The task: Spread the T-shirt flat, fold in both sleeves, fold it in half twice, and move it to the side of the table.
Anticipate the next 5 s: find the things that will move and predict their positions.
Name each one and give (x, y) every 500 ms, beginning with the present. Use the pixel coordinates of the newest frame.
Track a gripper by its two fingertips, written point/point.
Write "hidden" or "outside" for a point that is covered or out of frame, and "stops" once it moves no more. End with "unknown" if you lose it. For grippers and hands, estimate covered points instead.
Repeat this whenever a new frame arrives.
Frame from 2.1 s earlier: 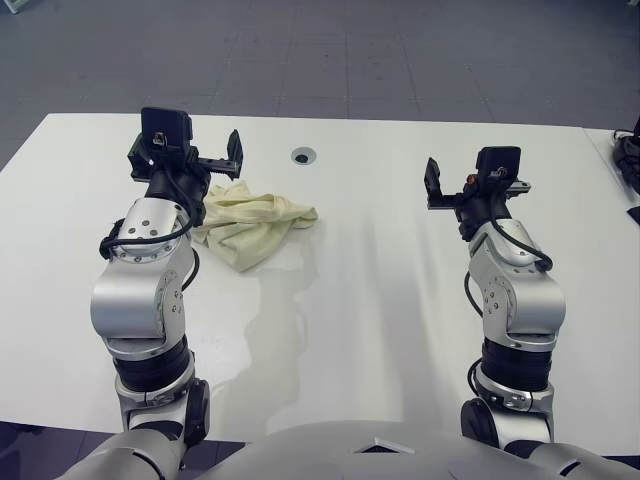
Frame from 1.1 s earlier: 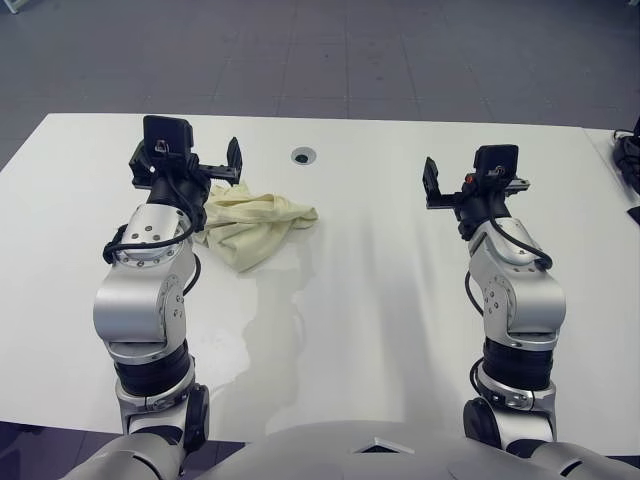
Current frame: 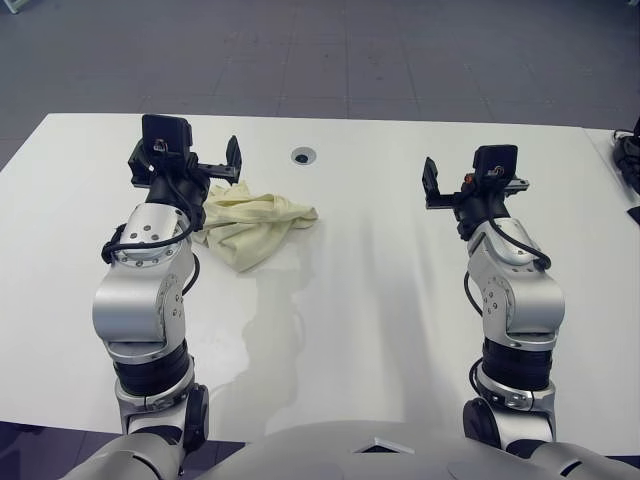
pale yellow T-shirt: (247, 223) (263, 231) (280, 239) (324, 263) (335, 269) stops
left gripper: (234, 135)/(141, 139) (253, 178)/(181, 168) (271, 221)/(220, 197) (320, 233)/(268, 205) (325, 208)/(262, 181) (319, 194)/(250, 169) (315, 195)/(245, 168) (314, 196)/(244, 169) (314, 197)/(245, 170) (314, 198)/(246, 170) (287, 233)/(255, 178)
right gripper: (428, 157)/(506, 158) (410, 168)/(483, 160) (392, 179)/(460, 162) (372, 271)/(397, 222) (378, 302)/(387, 253) (384, 294)/(389, 266) (388, 295)/(390, 281) (386, 303)/(390, 277) (386, 299)/(389, 271) (388, 288)/(388, 271) (392, 281)/(390, 273)

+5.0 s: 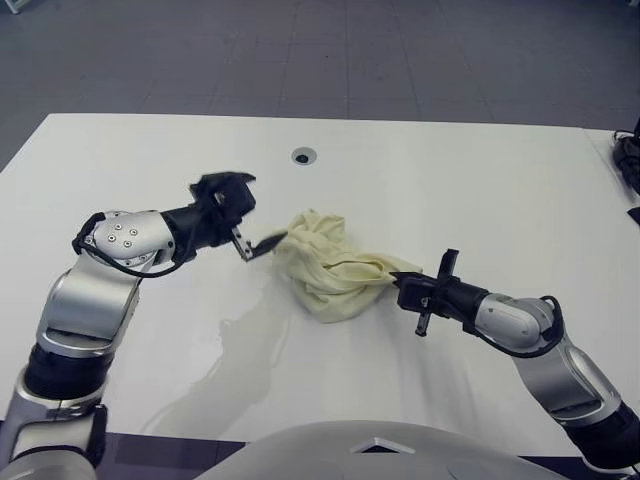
pale yellow T-shirt: (335, 268) (335, 268) (336, 268) (342, 245) (323, 110) (339, 96) (353, 205) (342, 260) (342, 274) stops
left gripper: (287, 233)/(255, 178) (297, 267)/(295, 229) (298, 258)/(294, 243) (298, 203)/(292, 197) (268, 38)/(263, 32) outside (278, 227)/(278, 221) (279, 326)/(281, 317) (290, 351)/(297, 331) (270, 297)/(256, 251) (249, 277)/(227, 227)
right gripper: (392, 281)/(390, 273) (391, 281)/(389, 272) (391, 281)/(389, 272) (411, 207)/(413, 199) (426, 59)/(429, 52) outside (438, 218)/(440, 210) (432, 324)/(431, 312) (445, 322)/(442, 301) (444, 265)/(457, 224) (431, 267)/(449, 219)

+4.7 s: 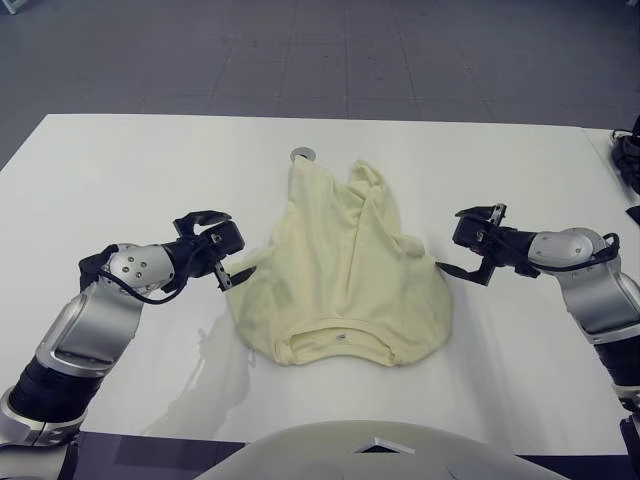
pale yellow T-shirt: (342, 277) (342, 277) (346, 298) (348, 306) (349, 306) (350, 302) (352, 299) (352, 299) (351, 312) (351, 330) (351, 337)
left gripper: (256, 267)/(231, 217) (245, 283)/(225, 234) (240, 325)/(218, 272) (248, 226)/(207, 170) (299, 209)/(271, 164) (303, 213)/(280, 168) (298, 213)/(276, 167) (299, 199)/(273, 149) (300, 247)/(287, 194) (303, 263)/(293, 206) (310, 243)/(293, 186)
right gripper: (435, 263)/(455, 215) (428, 269)/(445, 221) (460, 294)/(471, 241) (434, 222)/(464, 169) (382, 193)/(412, 151) (395, 195)/(423, 156) (415, 196)/(441, 158) (393, 186)/(420, 140) (384, 238)/(393, 189) (382, 249)/(389, 200) (384, 218)/(402, 172)

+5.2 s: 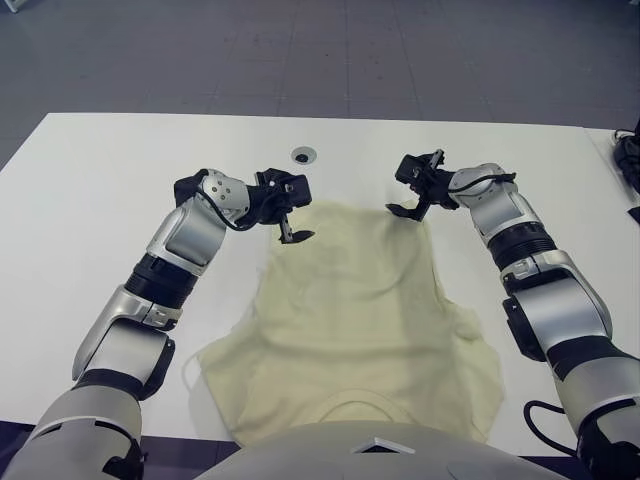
pale yellow T-shirt: (351, 337) (351, 337) (350, 327) (346, 301) (341, 287) (340, 285) (340, 285) (335, 284) (329, 282) (335, 284) (341, 286)
left gripper: (314, 233)/(295, 178) (312, 241)/(296, 186) (311, 245)/(299, 193) (312, 227)/(298, 178) (302, 199)/(267, 152) (211, 266)/(166, 254) (211, 290)/(182, 289) (208, 277)/(191, 278) (198, 259)/(190, 262) (252, 272)/(246, 271) (287, 269)/(271, 264)
right gripper: (386, 205)/(408, 161) (382, 217)/(401, 170) (382, 205)/(403, 159) (386, 174)/(414, 128) (396, 208)/(424, 165) (436, 221)/(483, 215) (431, 198)/(483, 200) (424, 193)/(476, 194) (421, 194)/(472, 193) (416, 193)/(467, 192) (415, 224)/(458, 222)

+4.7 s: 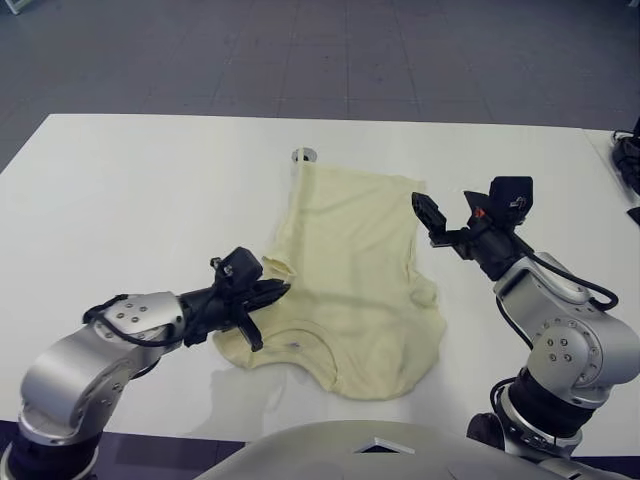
pale yellow T-shirt: (341, 286) (341, 286) (342, 286) (349, 285) (363, 284) (360, 283) stops
left gripper: (290, 286)/(284, 281) (286, 257)/(263, 253) (282, 228)/(242, 224) (277, 213)/(227, 210) (272, 217)/(222, 217) (276, 221)/(225, 221) (284, 219)/(235, 215) (278, 227)/(227, 226) (282, 225)/(232, 222) (283, 229)/(233, 226) (284, 231)/(233, 228)
right gripper: (413, 193)/(464, 191) (416, 244)/(454, 243) (419, 295)/(445, 294) (434, 322)/(450, 320) (454, 308)/(467, 305) (422, 285)/(436, 282) (386, 292)/(402, 285) (414, 325)/(444, 305) (412, 342)/(427, 329) (426, 342)/(434, 335) (436, 361)/(441, 351)

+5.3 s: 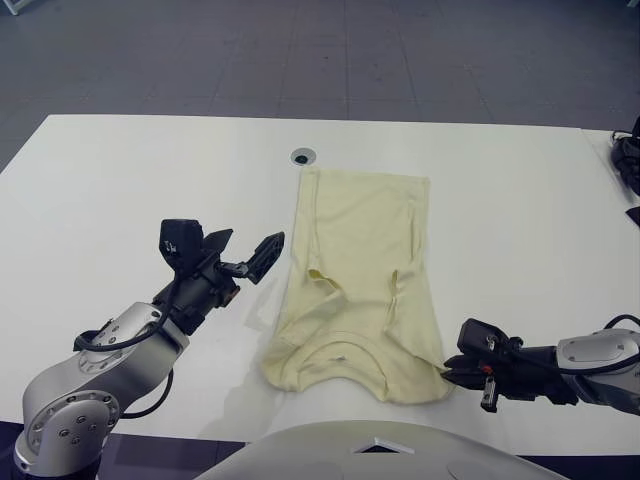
pale yellow T-shirt: (359, 289) (359, 290) (359, 292) (360, 291) (357, 296) (350, 310) (352, 289) (354, 271) (354, 257) (353, 243) (353, 238)
left gripper: (284, 232)/(233, 229) (279, 302)/(246, 277) (273, 371)/(259, 325) (275, 374)/(271, 346) (281, 380)/(280, 370) (290, 417)/(288, 408) (284, 366)/(282, 356) (283, 315)/(280, 306) (286, 266)/(283, 257) (290, 218)/(286, 208) (293, 201)/(287, 192)
right gripper: (440, 375)/(444, 363) (445, 381)/(443, 345) (449, 387)/(441, 327) (445, 385)/(431, 340) (443, 381)/(427, 357) (449, 378)/(436, 369) (448, 322)/(438, 313) (441, 276)/(435, 267) (427, 246)/(425, 236) (413, 216)/(415, 205) (409, 208)/(412, 198)

